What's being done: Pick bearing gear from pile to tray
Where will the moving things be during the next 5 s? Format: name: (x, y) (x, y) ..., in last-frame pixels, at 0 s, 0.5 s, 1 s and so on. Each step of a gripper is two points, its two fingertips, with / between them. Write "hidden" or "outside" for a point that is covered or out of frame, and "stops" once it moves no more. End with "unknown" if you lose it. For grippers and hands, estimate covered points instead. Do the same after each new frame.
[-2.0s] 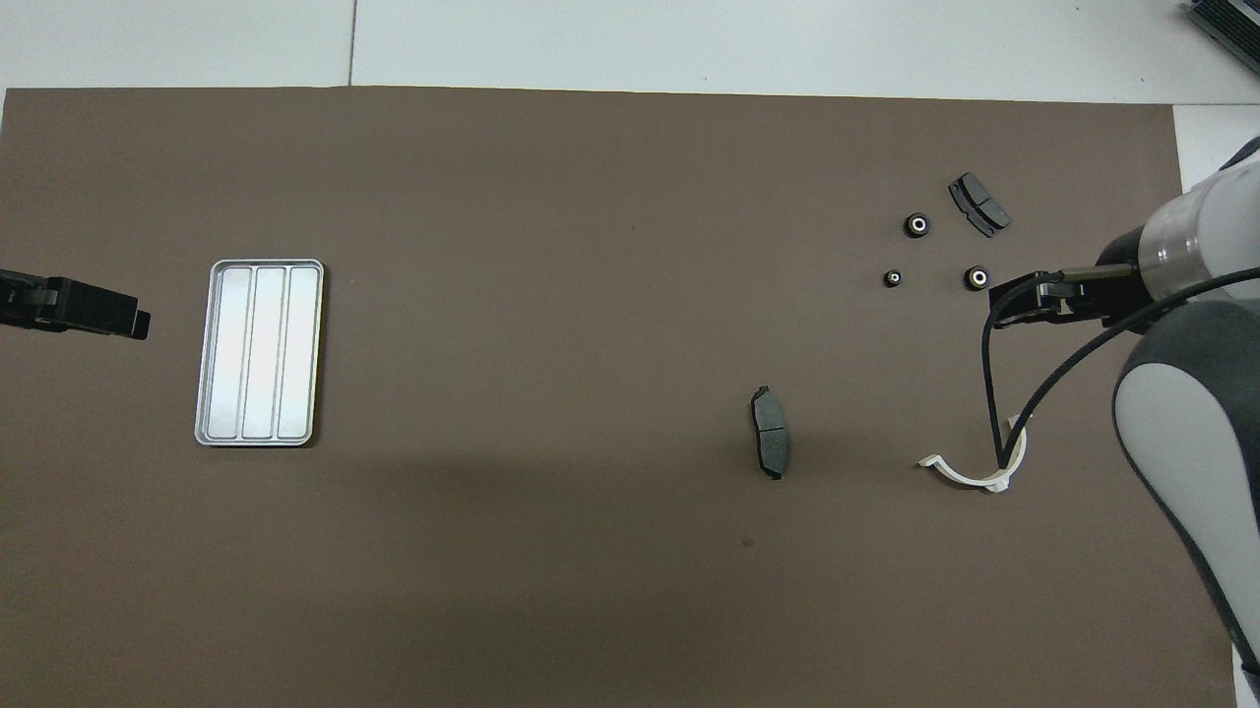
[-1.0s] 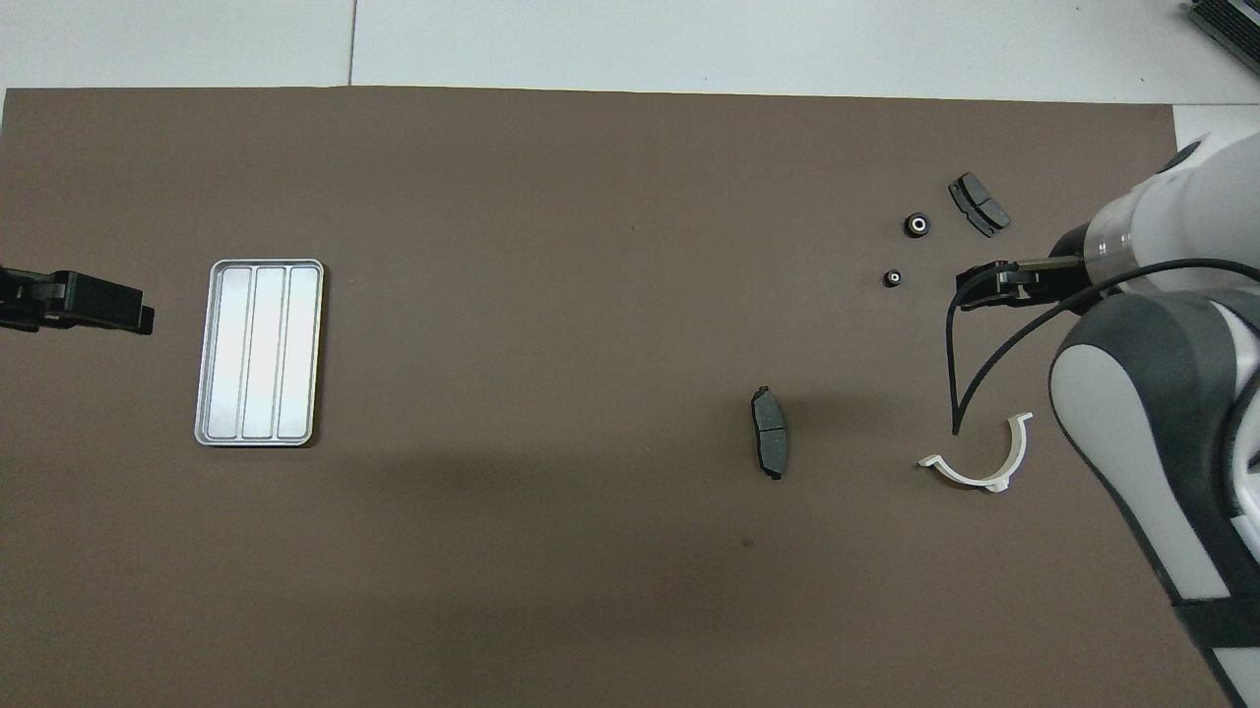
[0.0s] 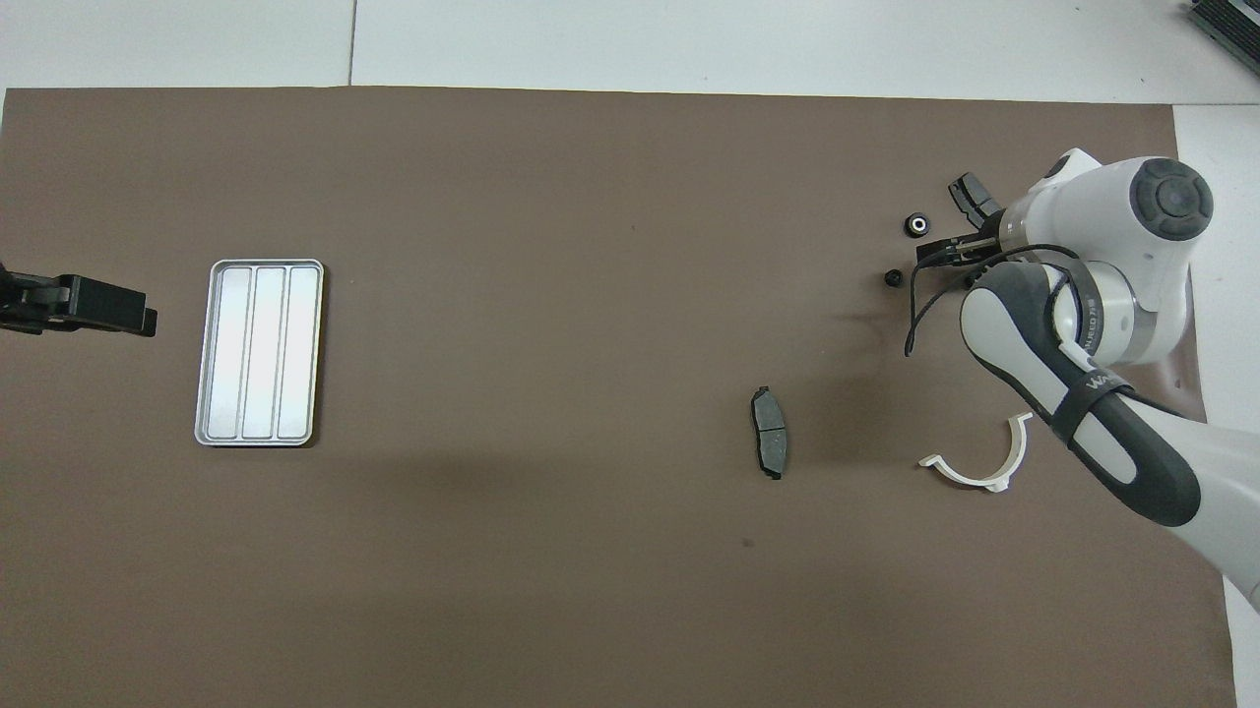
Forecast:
robot's left gripper: (143, 321)/(36, 320) (144, 324)/(37, 323) (145, 324)/(38, 323) (146, 325)/(38, 324) (147, 325)/(39, 324) (147, 325)/(39, 324) (148, 325)/(41, 324) (163, 320)/(59, 319) (281, 297)/(188, 317) (467, 305)/(393, 334) (517, 345)/(453, 373)
robot's right gripper: (1003, 250)/(940, 259) (1002, 268)/(949, 274) (992, 271)/(953, 275) (982, 271)/(958, 273) (866, 247)/(840, 253) (660, 286)/(634, 294) (528, 342)/(503, 351) (518, 354)/(470, 370) (633, 256)/(568, 266) (845, 187)/(785, 202) (938, 190)/(881, 203)

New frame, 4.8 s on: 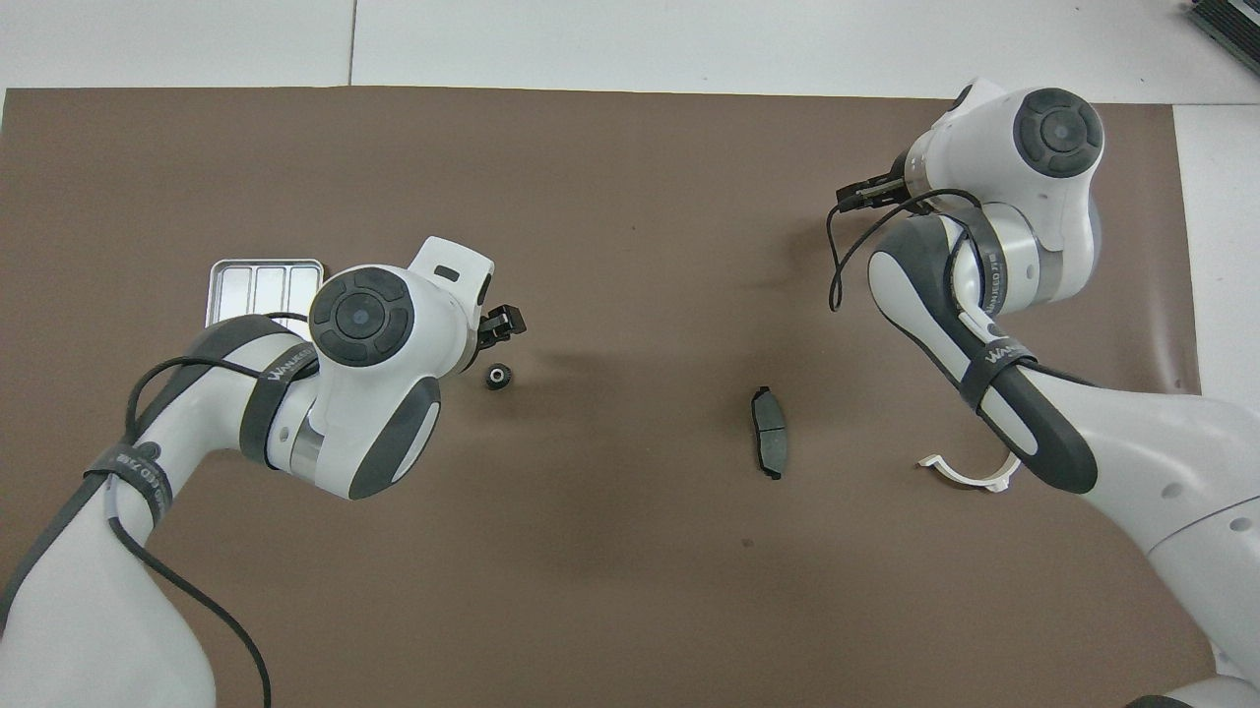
black bearing gear: (498, 376) hidden hidden hidden hidden (235, 345) (232, 383) (236, 389) (236, 389) hidden hidden
black bearing gear: hidden (916, 224) (916, 224) (916, 224) hidden hidden (523, 295) (457, 350) hidden (472, 354) hidden
robot's left gripper: (498, 328)/(430, 355) (523, 359)/(475, 381) (517, 368)/(484, 383) (506, 364)/(483, 374) (364, 320)/(336, 330) (233, 346)/(204, 352) (242, 382)/(215, 386) (252, 352)/(184, 359) (321, 302)/(242, 320) (470, 313)/(403, 341) (501, 330)/(441, 357)
robot's right gripper: (906, 186)/(848, 199) (956, 200)/(901, 211) (940, 219)/(897, 226) (929, 224)/(905, 228) (921, 212)/(897, 217) (727, 222)/(703, 229) (536, 290)/(512, 300) (467, 348)/(441, 358) (511, 318)/(444, 338) (692, 240)/(629, 250) (883, 209)/(820, 222)

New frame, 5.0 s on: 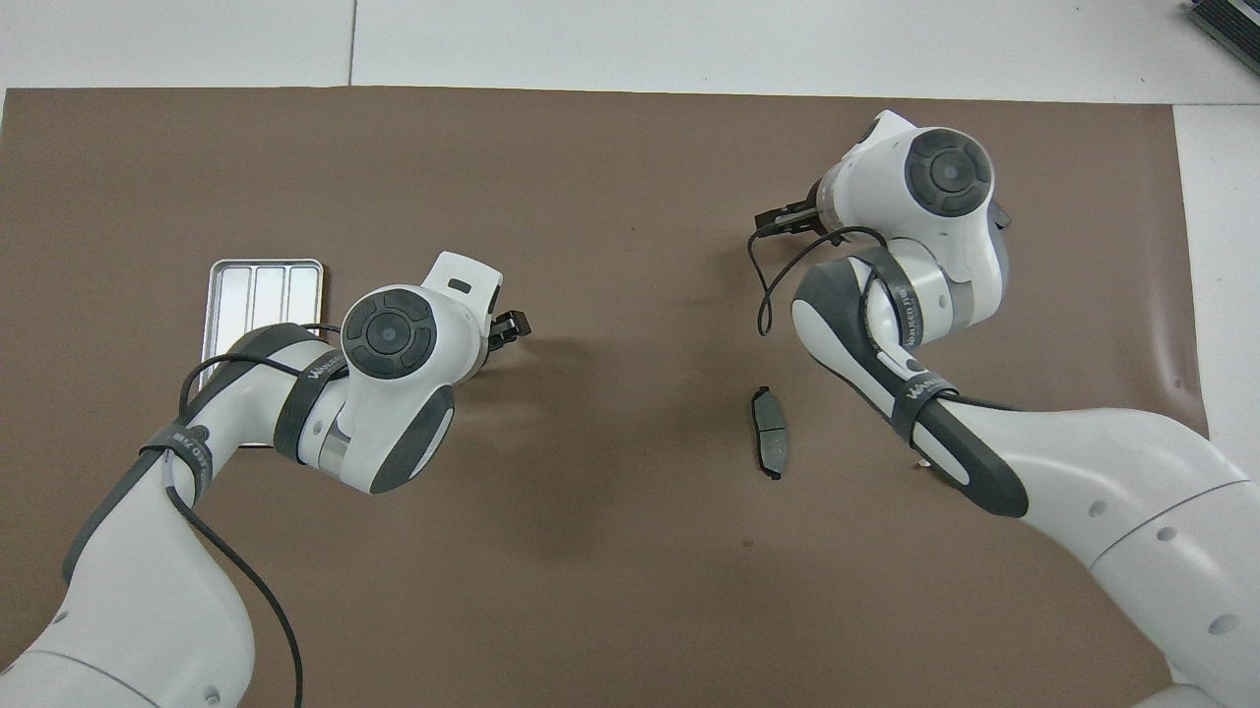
black bearing gear: hidden hidden hidden hidden (289, 324) (279, 363) (274, 384) (274, 384) (274, 384) hidden hidden
small black bearing gear: hidden (892, 277) hidden hidden hidden hidden hidden hidden hidden (482, 344) hidden
robot's left gripper: (501, 330)/(441, 356) (499, 342)/(444, 365) (481, 345)/(458, 354) (385, 313)/(358, 323) (257, 346)/(229, 352) (280, 376)/(252, 383) (285, 343)/(212, 362) (275, 300)/(199, 323) (307, 292)/(232, 316) (426, 296)/(360, 330) (506, 330)/(460, 357)
robot's right gripper: (887, 209)/(824, 222) (931, 246)/(873, 255) (920, 276)/(873, 283) (915, 282)/(880, 286) (915, 269)/(885, 273) (899, 267)/(882, 269) (746, 222)/(728, 227) (515, 302)/(497, 308) (479, 319)/(438, 330) (577, 251)/(504, 262) (817, 182)/(736, 188)

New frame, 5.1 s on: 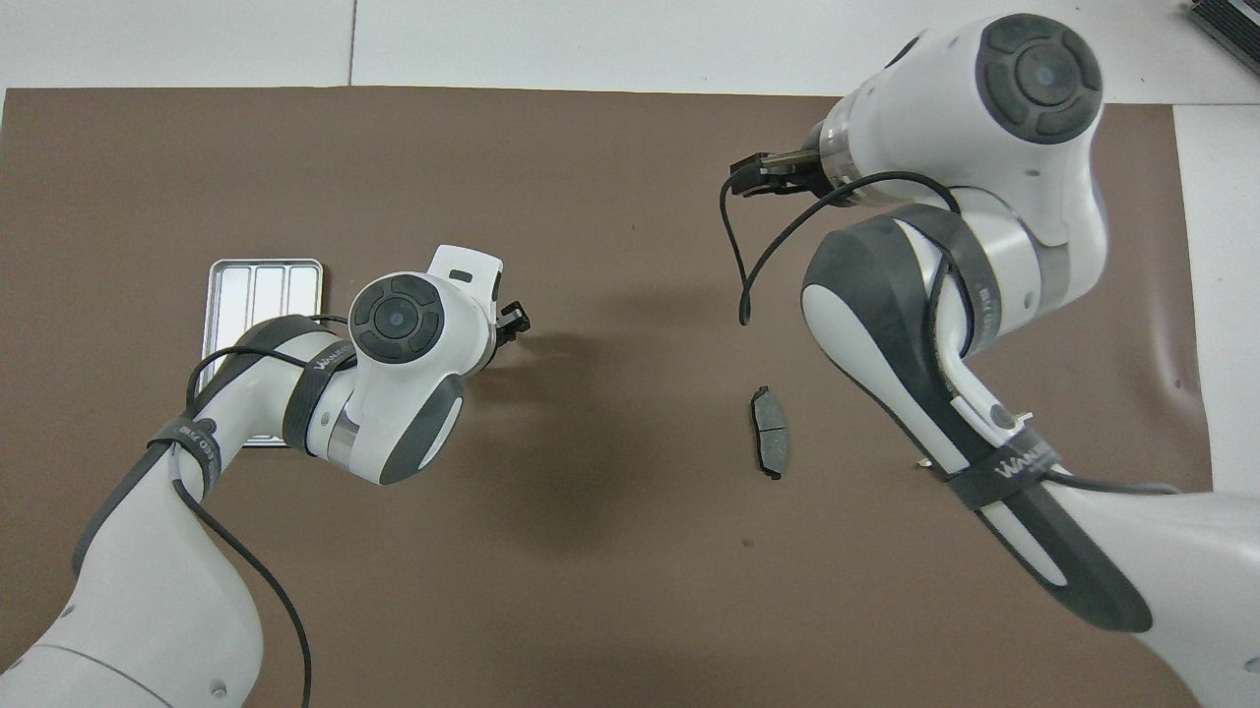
small black bearing gear: hidden hidden hidden (321, 289) (265, 296) (258, 317) hidden hidden (268, 323) stops
robot's left gripper: (503, 329)/(461, 354) (491, 329)/(461, 346) (484, 332)/(469, 340) (409, 299)/(393, 307) (217, 294)/(198, 300) (275, 311)/(251, 318) (316, 306)/(241, 317) (333, 327)/(249, 331) (234, 327)/(128, 329) (168, 337)/(56, 332) (168, 333)/(59, 330)
robot's right gripper: (848, 182)/(767, 185) (894, 208)/(814, 207) (921, 216)/(838, 214) (1005, 234)/(914, 240) (1165, 266)/(1062, 272) (1201, 324)/(1099, 322) (1228, 314)/(1125, 309) (1248, 319)/(1143, 313) (1219, 317)/(1115, 315) stops

